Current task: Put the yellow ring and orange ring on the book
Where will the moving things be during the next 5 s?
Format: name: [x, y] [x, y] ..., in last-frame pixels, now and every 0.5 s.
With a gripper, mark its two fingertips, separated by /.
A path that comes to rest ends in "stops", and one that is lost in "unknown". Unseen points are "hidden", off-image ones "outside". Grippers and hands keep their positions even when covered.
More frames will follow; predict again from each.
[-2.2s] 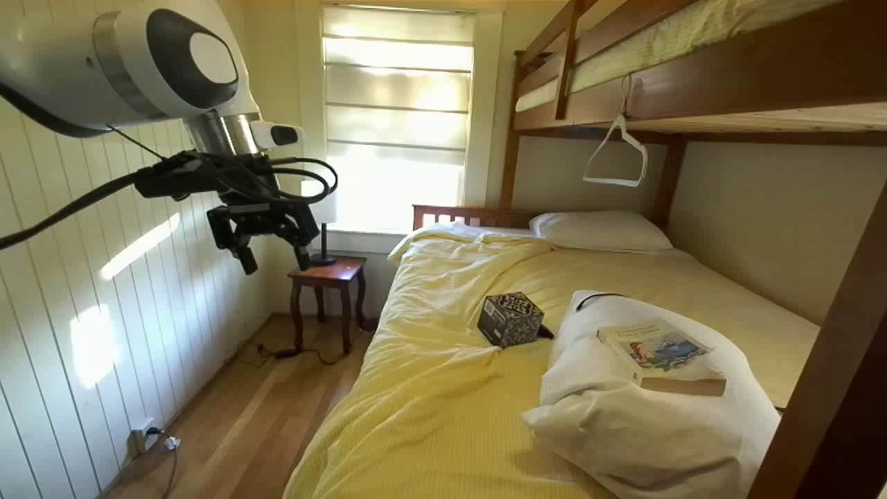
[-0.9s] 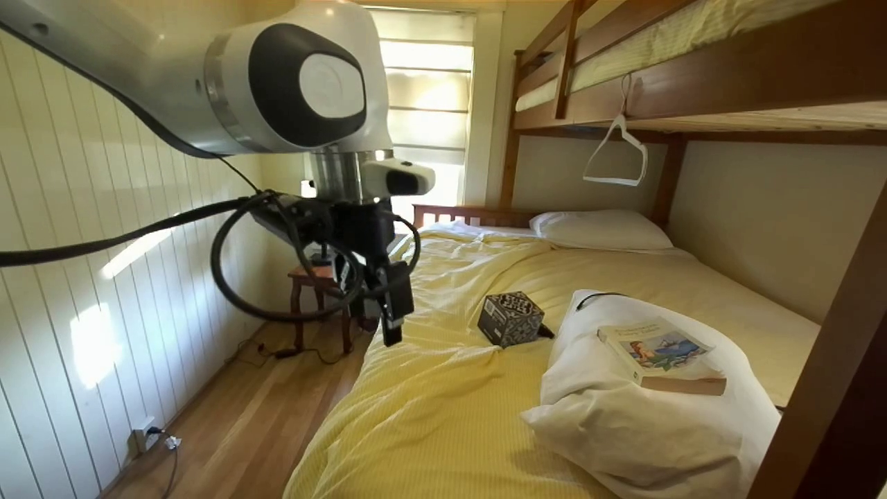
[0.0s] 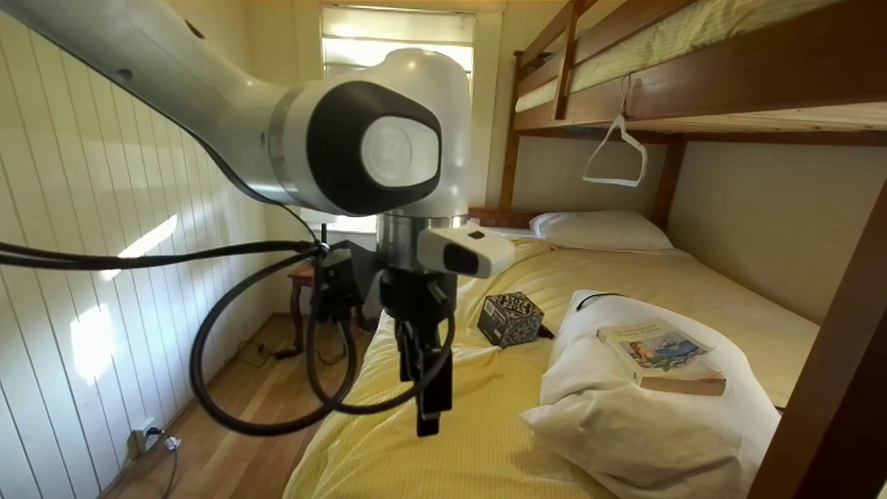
gripper: [431, 430]/[413, 382] [488, 497]/[486, 435] outside/[499, 459] outside/[502, 466] outside/[498, 475] outside/[497, 493] outside outside outside outside outside

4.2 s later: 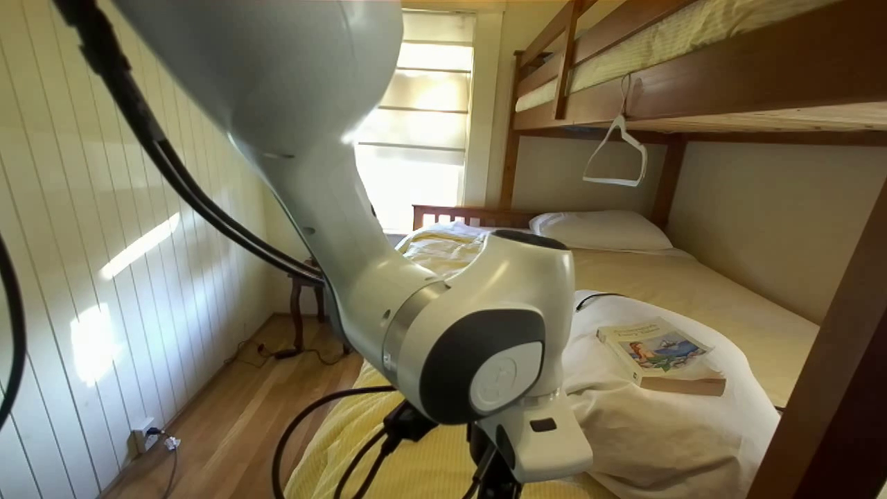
yellow ring: hidden hidden hidden [534, 437] [542, 426] hidden [626, 287] hidden hidden hidden [619, 299]
gripper: outside outside outside/[521, 489] [530, 450]/[530, 426] [561, 410]/[559, 387] [626, 304]/[614, 291] [639, 297]/[625, 287] [684, 284]/[670, 272] [672, 269]/[659, 261] [657, 271]/[645, 263] [630, 303]/[620, 296]

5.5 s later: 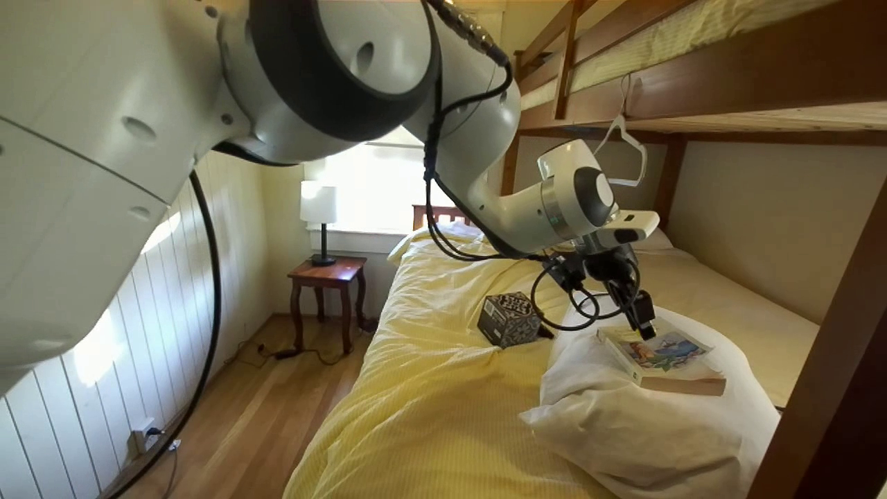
yellow ring: [639, 331] [657, 334] [668, 338] [650, 353] [633, 354] stops
gripper: [649, 335]/[640, 328] [672, 337]/[664, 329] [680, 340]/[672, 331] [687, 352]/[674, 337] [690, 340]/[667, 318] [649, 307]/[623, 287] [581, 303]/[553, 287] [559, 368]/[540, 350] [552, 427]/[540, 398] [564, 419]/[540, 383] [538, 468]/[525, 415]

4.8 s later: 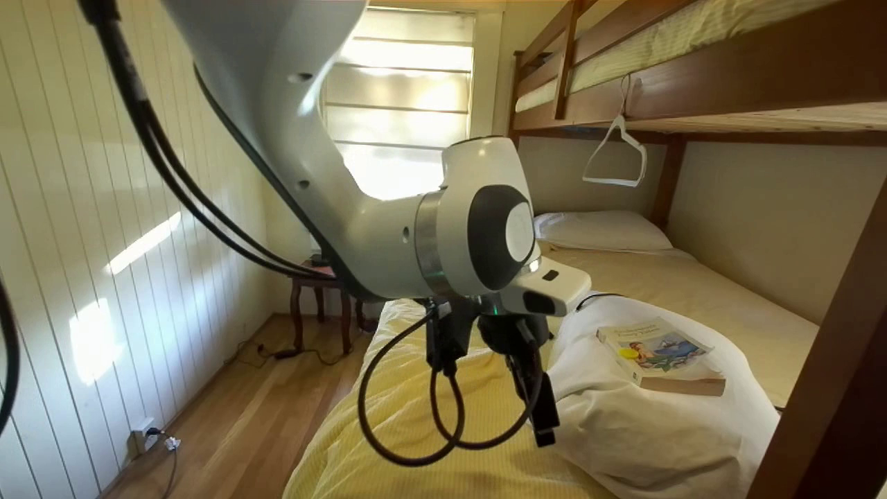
gripper: [547, 440]/[527, 394] [541, 488]/[531, 430] outside/[534, 452] outside/[560, 494] outside outside outside outside outside outside outside

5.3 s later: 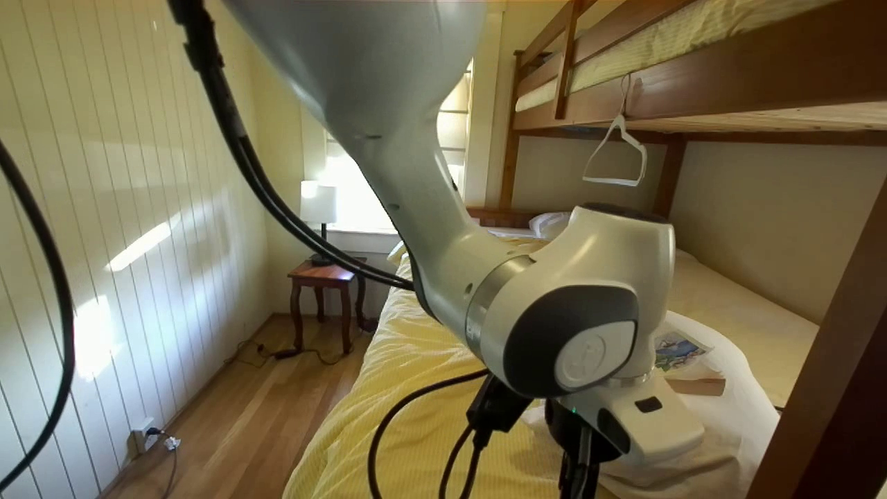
orange ring: hidden hidden hidden hidden [656, 269] [643, 286] [628, 305] [634, 316] [649, 346] [652, 354] [650, 354]
gripper: outside [591, 479]/[589, 454] [636, 397]/[630, 376] [659, 264]/[650, 251] [654, 277]/[645, 265] [620, 278]/[612, 268] [626, 312]/[618, 302] [633, 324]/[624, 314] [648, 350]/[640, 339] [657, 362]/[649, 348] [677, 356]/[659, 326]

